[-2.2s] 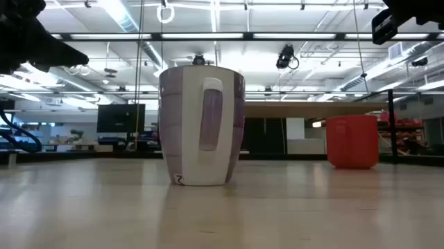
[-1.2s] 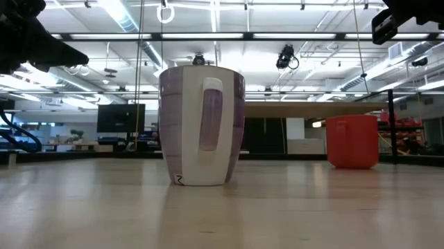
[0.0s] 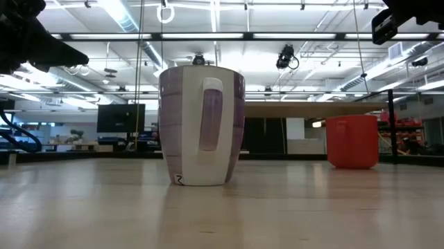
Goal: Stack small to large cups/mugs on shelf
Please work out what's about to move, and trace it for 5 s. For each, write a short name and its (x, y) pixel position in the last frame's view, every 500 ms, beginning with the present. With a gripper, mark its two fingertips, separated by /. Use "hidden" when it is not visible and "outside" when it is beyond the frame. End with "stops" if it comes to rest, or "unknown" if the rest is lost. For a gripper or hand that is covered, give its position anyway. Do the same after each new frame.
purple and white mug: (202, 125) (202, 125) (202, 125) (202, 125) (202, 125) (202, 125) (202, 125) (202, 125) (202, 125) (205, 124) (215, 120)
robot's right gripper: outside outside outside outside outside outside (269, 20)/(271, 31) (250, 74)/(255, 81) (236, 81)/(241, 88) (235, 83)/(240, 91) (234, 99)/(239, 106)

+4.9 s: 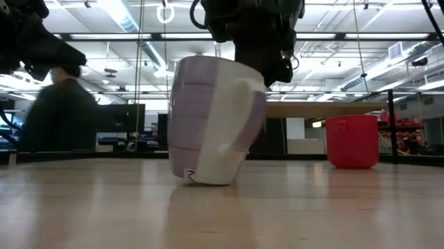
purple and white mug: (216, 120) (214, 120) (225, 90) (236, 59) (247, 29) (250, 42) (257, 52) (262, 61) (260, 71) (255, 80) (254, 84)
robot's left gripper: (87, 61)/(85, 58) (87, 62)/(85, 58) (86, 62)/(85, 58) (86, 62)/(85, 59) (86, 62)/(85, 59) (86, 62)/(85, 59) (87, 62)/(86, 60) (98, 68)/(98, 66) (100, 74)/(100, 73) stops
robot's right gripper: (237, 101)/(242, 108) (232, 98)/(237, 104) (236, 100)/(237, 101) (250, 43)/(250, 43) (260, 24)/(260, 25) (262, 38)/(263, 38) (270, 45)/(271, 45) (271, 55)/(272, 55) (270, 62)/(271, 63) (267, 71)/(268, 72) (264, 76)/(264, 76)

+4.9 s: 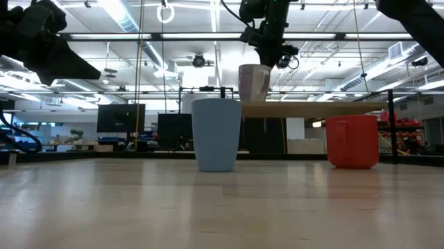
robot's right gripper: (264, 75)/(265, 75) (261, 75)/(263, 76) (261, 75)/(263, 76) (261, 75)/(264, 76) (260, 75)/(266, 76) (260, 65)/(267, 67) (266, 20)/(274, 25) outside/(258, 10) (235, 74)/(241, 78) (232, 81)/(237, 84) (232, 107)/(236, 110)

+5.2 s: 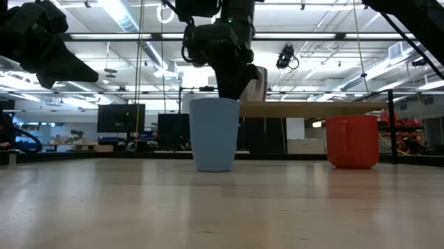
light blue cup: (214, 134) (216, 134) (224, 134) (261, 95) (272, 38) (281, 53) (294, 74) (299, 83) stops
robot's right gripper: (225, 106)/(230, 109) (228, 119)/(233, 121) (233, 121)/(233, 121) (269, 79)/(270, 79) (284, 34)/(284, 34) (292, 48)/(292, 48) (305, 67)/(305, 67) (310, 75)/(310, 75) (307, 80)/(307, 80) stops

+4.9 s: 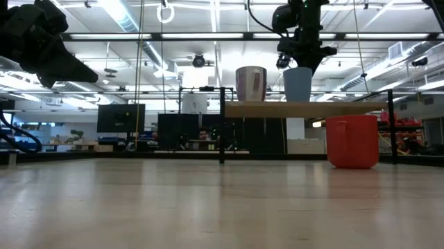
red mug: (352, 141) (352, 141) (352, 141) (352, 141) (352, 141) (352, 141) (352, 141) (350, 141) (350, 131) (354, 107) (332, 81)
robot's right gripper: (304, 80)/(308, 80) (306, 74)/(312, 74) (317, 45)/(323, 47) (358, 68)/(366, 70) (366, 113)/(374, 112) (356, 115)/(364, 115) (355, 121)/(363, 121) (357, 127)/(364, 126) (357, 127)/(357, 127) (358, 87)/(359, 87) (340, 65)/(340, 65)

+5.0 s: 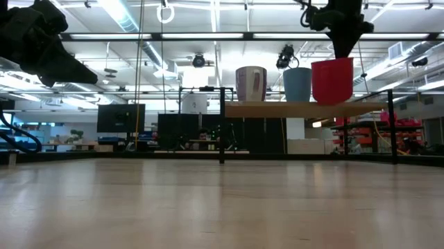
red mug: (332, 81) (340, 81) (345, 83) (339, 86) stops
robot's left gripper: (98, 81)/(97, 79) (97, 81)/(97, 79) (98, 81)/(97, 79) (99, 80)/(98, 78) (99, 80)/(98, 78) (101, 75)/(102, 72) (145, 39)/(144, 36) (201, 41)/(200, 37) (228, 53)/(228, 50) (226, 57)/(227, 54) (226, 57)/(227, 54)
robot's right gripper: (340, 65)/(340, 65) (349, 70)/(349, 70) (356, 72)/(356, 72) (346, 76)/(346, 76) (346, 79)/(348, 78) (339, 72)/(343, 72) (339, 38)/(344, 39) (350, 53)/(352, 53) (316, 68)/(317, 68) (316, 77)/(316, 77) (325, 77)/(325, 77)

